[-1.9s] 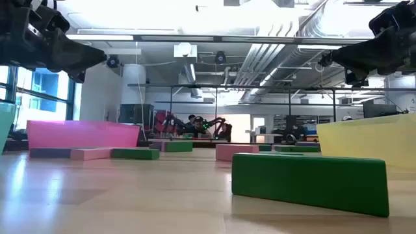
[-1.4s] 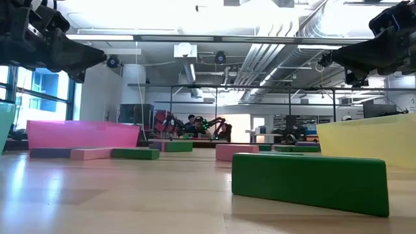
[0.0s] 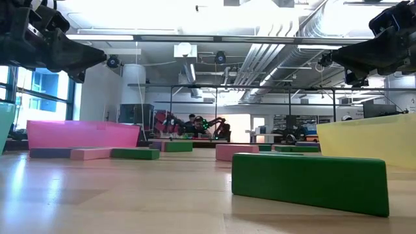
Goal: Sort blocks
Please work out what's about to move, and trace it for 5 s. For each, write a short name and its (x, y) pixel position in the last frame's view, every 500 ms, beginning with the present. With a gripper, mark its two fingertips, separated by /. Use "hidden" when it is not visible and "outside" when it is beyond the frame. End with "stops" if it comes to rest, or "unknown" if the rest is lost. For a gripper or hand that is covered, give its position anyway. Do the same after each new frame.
robot's left gripper: (107, 58)/(105, 56) (107, 58)/(105, 56) (107, 58)/(105, 55) (106, 59)/(105, 55) (107, 59)/(106, 56) (110, 61)/(109, 57) (106, 40)/(104, 37) (102, 38)/(102, 37) (118, 18)/(118, 17) (134, 25)/(134, 25) (136, 30)/(136, 30)
robot's right gripper: (337, 55)/(331, 59) (337, 55)/(331, 59) (337, 55)/(331, 59) (336, 54)/(331, 58) outside/(353, 3) outside outside outside outside outside outside

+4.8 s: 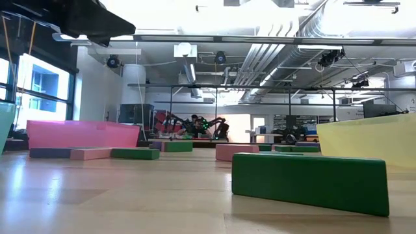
green block: (309, 184) (309, 184) (309, 184) (309, 184) (309, 184) (309, 184) (309, 184) (309, 184) (309, 184) (311, 184) (299, 107)
robot's left gripper: (135, 29)/(135, 29) (136, 31)/(136, 31) (137, 30)/(136, 29) (136, 9)/(136, 9) (145, 6)/(145, 5) outside outside (255, 88)/(232, 78) (257, 141)/(244, 153) (255, 162)/(247, 171) (250, 151)/(247, 153)
robot's right gripper: outside outside (387, 67)/(387, 67) (391, 132)/(393, 131) (382, 129)/(390, 125) (341, 56)/(346, 61) outside/(352, 21) (367, 29)/(353, 51) (372, 12)/(356, 41) stops

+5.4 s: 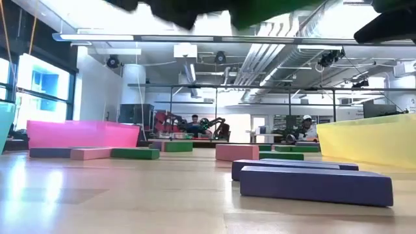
green block: (280, 4) hidden (109, 66) hidden hidden hidden hidden hidden hidden hidden hidden
robot's left gripper: outside outside (97, 61)/(98, 62) (89, 105)/(90, 106) (90, 121)/(92, 122) (86, 118)/(95, 124) (122, 90)/(130, 90) (183, 54)/(181, 50) (232, 96)/(232, 97) (240, 101)/(242, 106) (234, 120)/(232, 124)
robot's right gripper: (373, 12)/(356, 40) (368, 12)/(352, 39) (364, 11)/(350, 37) (364, 8)/(350, 35) (364, 7)/(350, 35) (364, 7)/(350, 35) (360, 5)/(348, 33) (357, 4)/(346, 31) stops

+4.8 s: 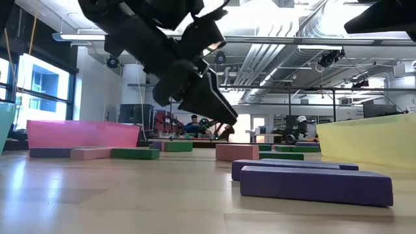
pink block: (237, 153) (237, 153) (235, 157) (230, 160) (207, 52) hidden hidden hidden hidden hidden hidden
robot's left gripper: (234, 118)/(233, 123) (233, 140)/(230, 147) (231, 154)/(228, 162) (218, 161)/(217, 164) (217, 66)/(217, 64) outside outside outside outside (145, 70)/(139, 71) (165, 124)/(155, 126)
robot's right gripper: (357, 2)/(345, 30) (357, 1)/(345, 29) (357, 1)/(345, 29) (357, 1)/(345, 29) (357, 1)/(345, 29) (353, 15)/(344, 39) (348, 21)/(339, 44) (336, 25)/(330, 46) (337, 17)/(330, 42) (338, 18)/(331, 43) (338, 13)/(331, 42)

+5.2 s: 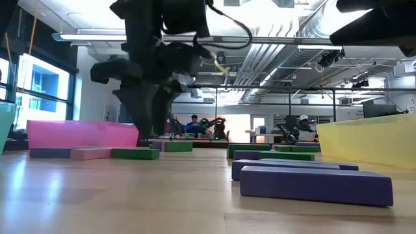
green block: (135, 153) (134, 154) (157, 112) (152, 25) (107, 106) hidden hidden hidden hidden hidden hidden
robot's left gripper: (158, 136)/(146, 138) (145, 158)/(134, 163) (173, 105)/(171, 106) (151, 29)/(153, 29) (106, 109)/(109, 109) (94, 127)/(99, 129) (97, 119)/(107, 121) (155, 84)/(160, 81) (163, 104)/(169, 102) (149, 134)/(155, 136) (150, 141)/(155, 142)
robot's right gripper: (338, 12)/(331, 41) (337, 4)/(330, 37) (336, 4)/(329, 36) (337, 4)/(329, 36) (337, 5)/(329, 36) (337, 4)/(330, 36) (337, 4)/(330, 37) (336, 4)/(329, 36) (336, 4)/(329, 36) (326, 12)/(322, 42) (326, 13)/(322, 44)

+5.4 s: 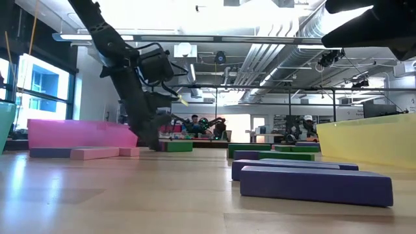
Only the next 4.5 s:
purple block: (157, 146) hidden hidden hidden hidden hidden (243, 147) (243, 147) (246, 147) (252, 147)
pink block: (166, 147) (212, 148) (222, 148) stops
robot's left gripper: (156, 147)/(158, 148) (175, 125)/(175, 125) (217, 96)/(217, 96) (230, 121)/(239, 121) (220, 100)/(229, 102) (194, 63)/(199, 59) (159, 54)/(163, 53) (160, 53)/(164, 53) (164, 47)/(167, 48) (162, 47)/(164, 48)
robot's right gripper: (326, 13)/(322, 44) outside/(347, 16) outside outside outside/(345, 26) (252, 90)/(258, 91) (241, 123)/(241, 121) (241, 143)/(236, 140) (246, 147)/(245, 146) (238, 113)/(238, 113)

